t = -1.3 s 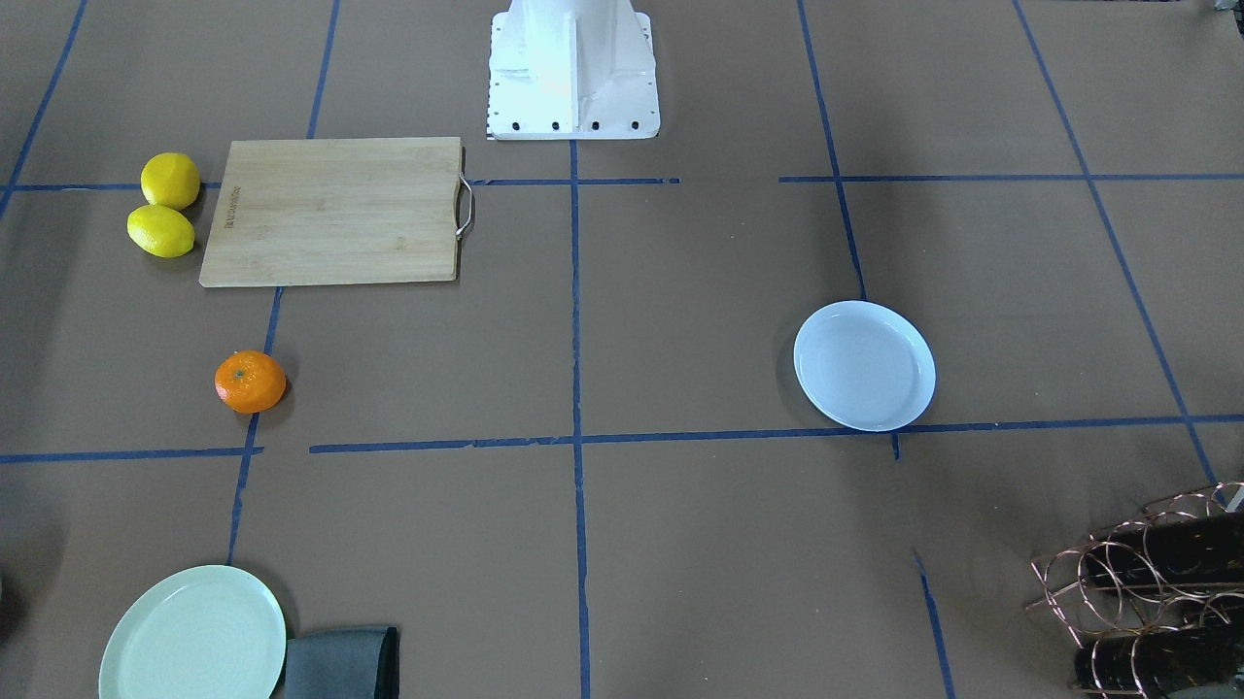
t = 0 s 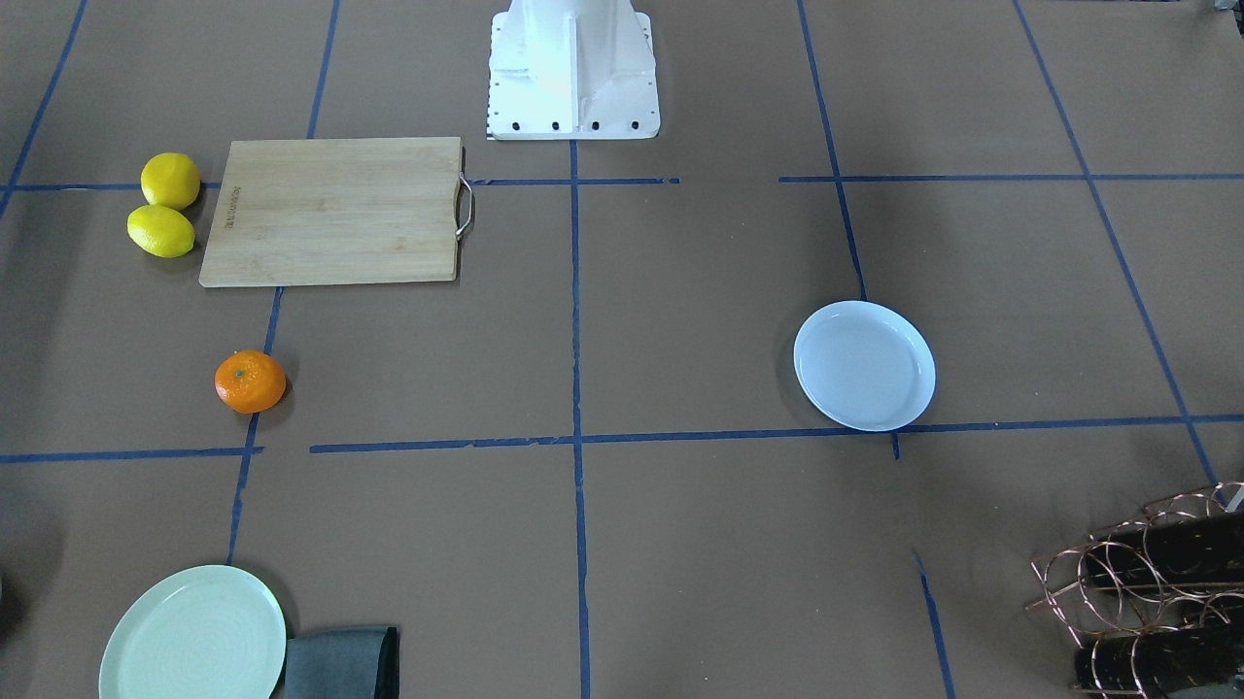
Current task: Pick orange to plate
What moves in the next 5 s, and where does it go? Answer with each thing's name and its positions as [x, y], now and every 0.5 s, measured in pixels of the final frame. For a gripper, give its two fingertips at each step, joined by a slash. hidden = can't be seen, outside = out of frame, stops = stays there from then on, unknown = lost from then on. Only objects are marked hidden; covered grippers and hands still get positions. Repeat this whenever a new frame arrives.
pale blue plate: [863, 365] [863, 365] [863, 365] [863, 365] [862, 365] [834, 365] [755, 367] [676, 368] [618, 367] [587, 364] [577, 363]
robot's left gripper: outside outside [1179, 317]/[1105, 282] [1008, 342]/[952, 329] [942, 355]/[916, 352] [923, 369]/[905, 367] [907, 368]/[902, 367] [824, 378]/[821, 378] [668, 366]/[666, 366] [639, 359]/[636, 359] [696, 347]/[648, 340]

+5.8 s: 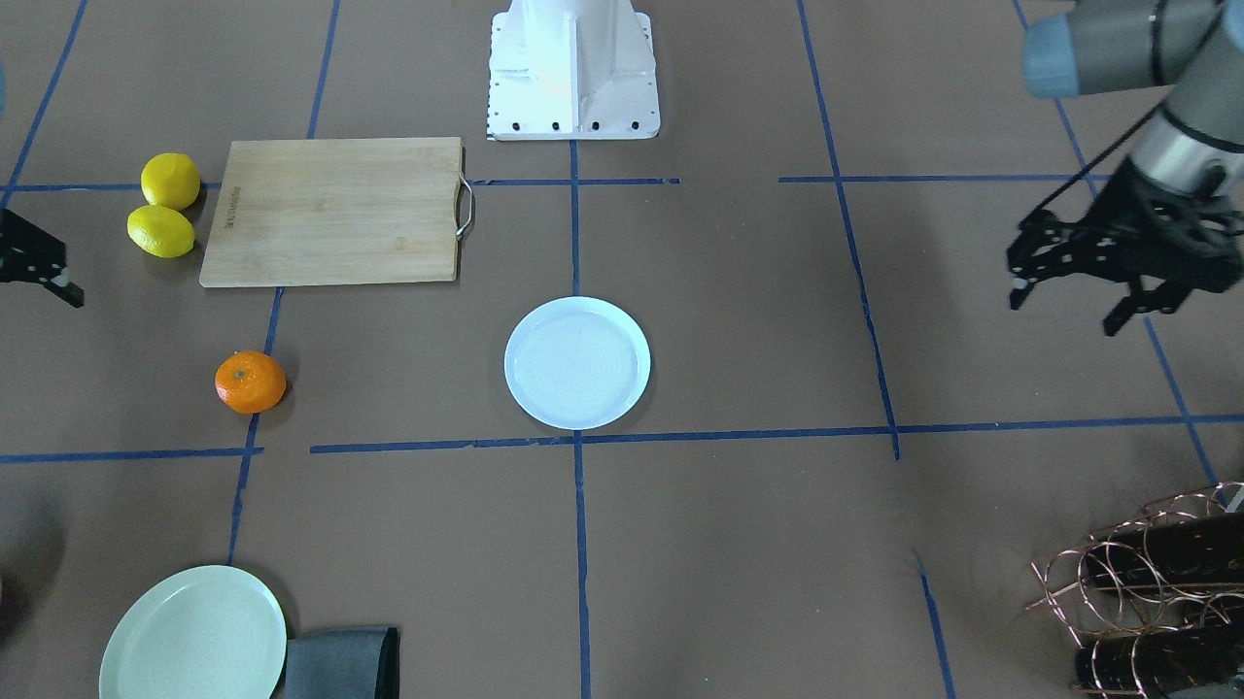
orange: [249, 381] [249, 381] [249, 381] [249, 381] [249, 381] [249, 381] [247, 381] [326, 372] [457, 356] [511, 353] [550, 352]
robot's left gripper: [1111, 330]/[1024, 305] outside/[1202, 261] outside outside stops
robot's right gripper: [87, 304]/[4, 342] [215, 329]/[130, 358] [280, 333]/[197, 355] [291, 348]/[210, 366] [286, 382]/[210, 400] [289, 387]/[214, 404] [287, 385]/[222, 400] [359, 377]/[302, 390] [524, 361]/[467, 367] [601, 368]/[546, 369] [603, 366]/[549, 367]

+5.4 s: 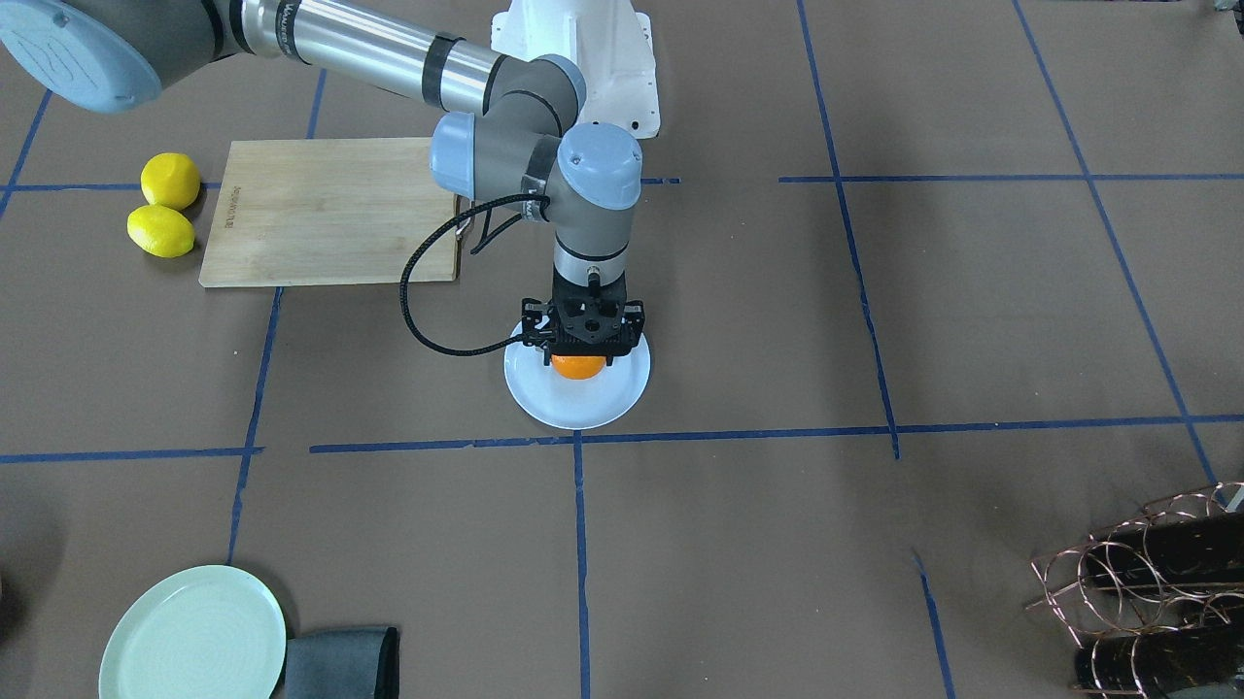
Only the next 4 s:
robot's right gripper: [605, 363]/[549, 363] [609, 370]/[538, 370] [465, 397]/[378, 411] [99, 374]/outside outside outside outside stops

